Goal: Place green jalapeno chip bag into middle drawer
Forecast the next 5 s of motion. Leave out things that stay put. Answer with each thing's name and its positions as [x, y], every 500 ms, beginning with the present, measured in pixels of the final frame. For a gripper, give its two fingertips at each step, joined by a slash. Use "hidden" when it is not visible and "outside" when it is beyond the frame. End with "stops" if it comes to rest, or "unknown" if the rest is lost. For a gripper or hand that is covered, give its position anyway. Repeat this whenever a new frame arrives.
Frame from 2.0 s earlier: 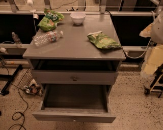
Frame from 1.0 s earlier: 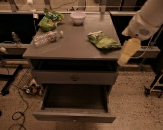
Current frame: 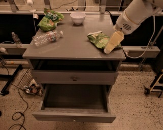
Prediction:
green jalapeno chip bag: [103, 41] [103, 41] [103, 41] [103, 41] [103, 40] [99, 43] [95, 46] [94, 46] [93, 54] [92, 67] [91, 82]
robot gripper with yellow fingers: [106, 52]/[113, 28] [102, 48]/[112, 26] [98, 47]/[110, 27] [100, 46]/[108, 32] [102, 44]/[104, 41] [99, 43]/[100, 40] [96, 43]/[97, 40] [96, 43]/[97, 41] [95, 51]/[96, 48] [94, 63]/[95, 60] [93, 78]/[94, 75]

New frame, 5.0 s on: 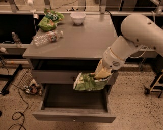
green jalapeno chip bag: [91, 82] [91, 85] [91, 89] [90, 93] [87, 97] [85, 99] [83, 100] [83, 99] [83, 100] [83, 104] [84, 106]
robot gripper with yellow fingers: [93, 78]/[94, 75] [93, 82]/[94, 79] [94, 87]/[94, 84] [94, 92]/[94, 89] [90, 96]/[90, 93] [88, 97]/[88, 95] [85, 99]/[86, 96] [85, 98]/[86, 96] [85, 99]/[85, 96] [83, 103]/[86, 94] [85, 108]/[91, 90]

